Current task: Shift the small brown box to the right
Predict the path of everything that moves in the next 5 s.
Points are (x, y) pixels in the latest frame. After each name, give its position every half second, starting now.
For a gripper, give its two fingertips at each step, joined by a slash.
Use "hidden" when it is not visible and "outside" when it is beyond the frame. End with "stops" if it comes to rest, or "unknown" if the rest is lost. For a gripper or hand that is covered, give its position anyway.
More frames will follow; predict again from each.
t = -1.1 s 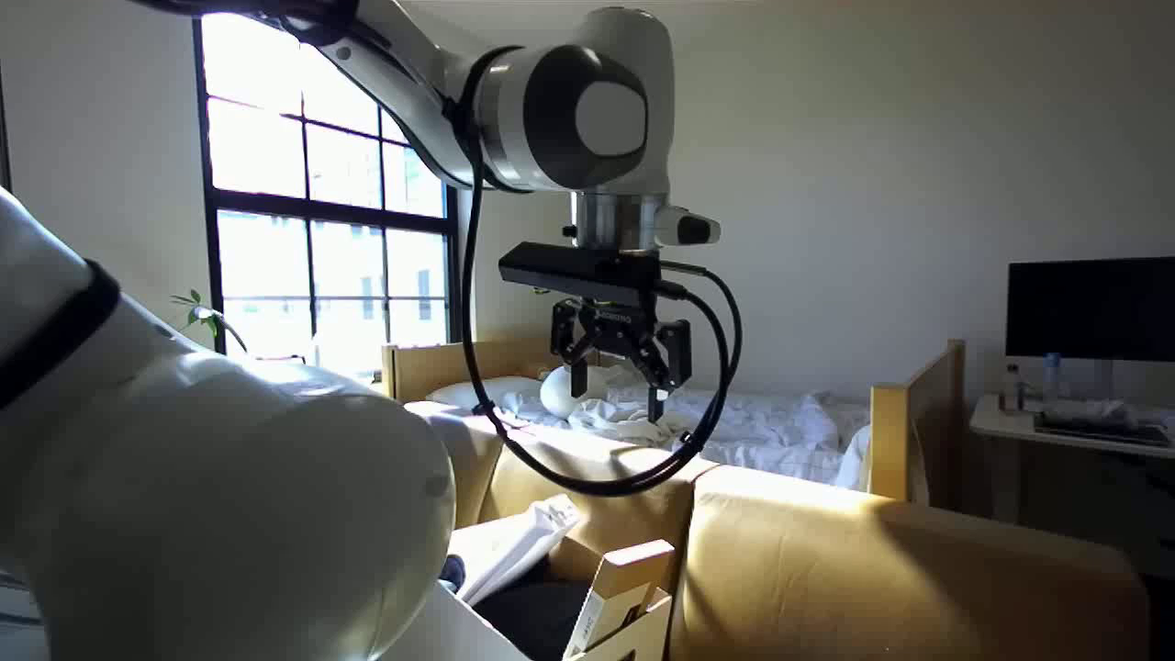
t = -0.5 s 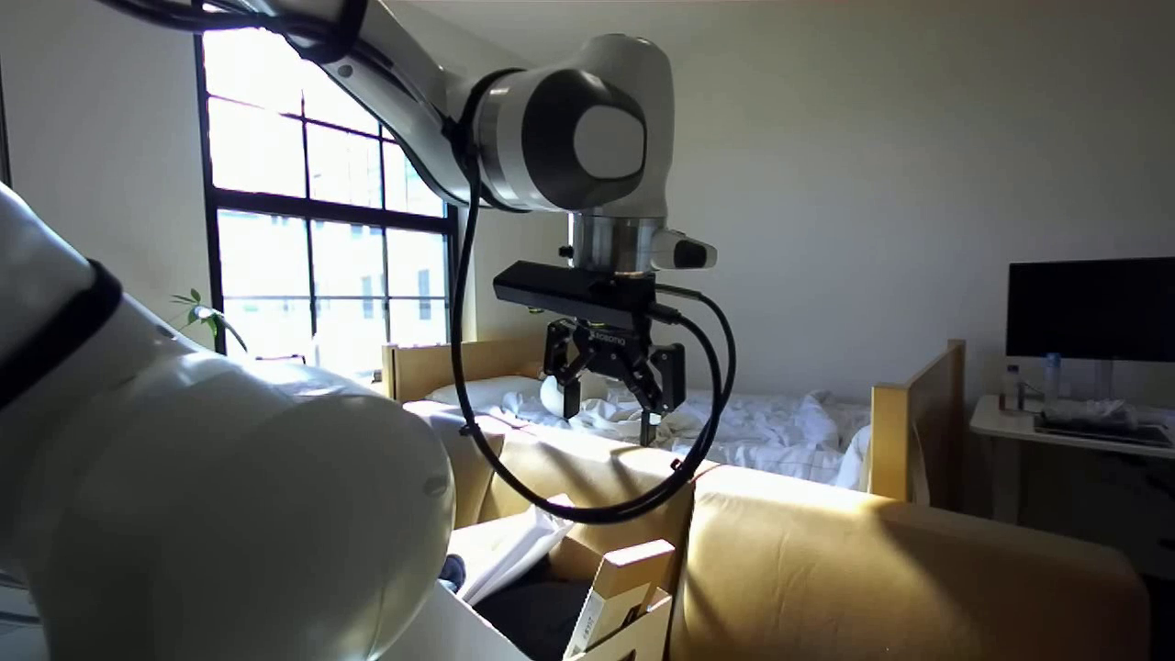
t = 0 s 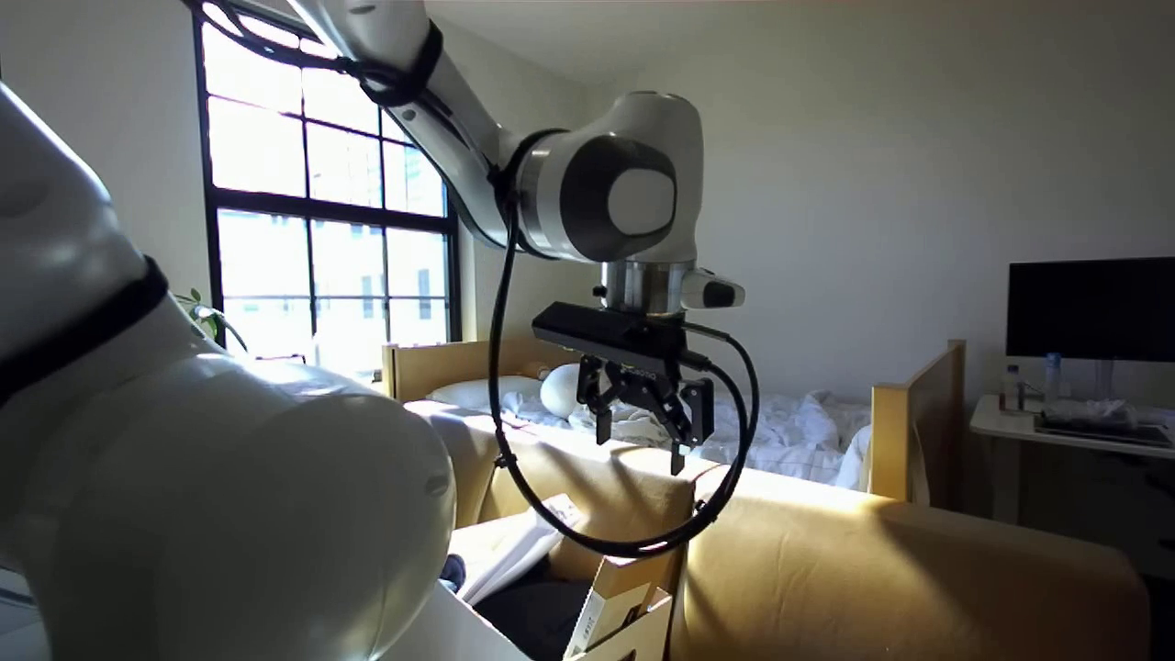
small brown box: (619, 613) (619, 613) (619, 613) (619, 613) (619, 617) (619, 623) (628, 598) (657, 531) (686, 488) (753, 551) hidden
gripper: (675, 473)/(608, 446) (661, 504)/(603, 477) (652, 499)/(597, 476) (649, 566)/(595, 540) (652, 602)/(605, 580) (644, 601)/(620, 591) (652, 582)/(636, 574) (683, 484)/(669, 479) (721, 427)/(704, 422) (773, 488)/(752, 480) (910, 625)/(879, 615)

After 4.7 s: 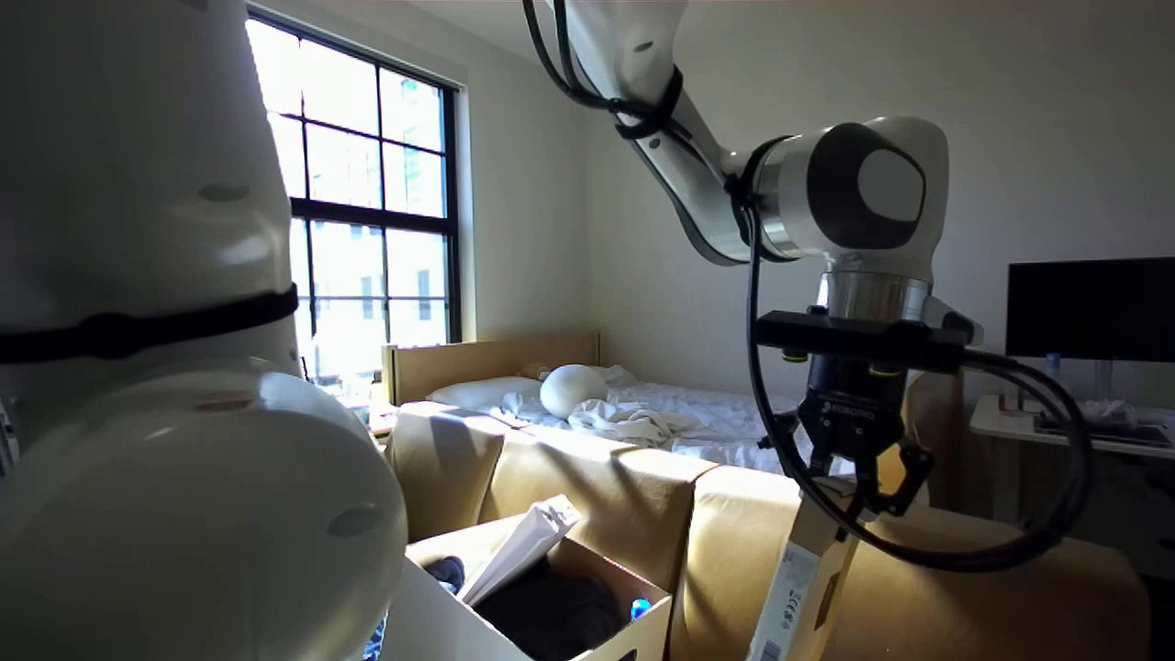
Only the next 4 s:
gripper: (841, 544)/(815, 534) outside outside outside outside outside outside outside (998, 553)/(891, 520)

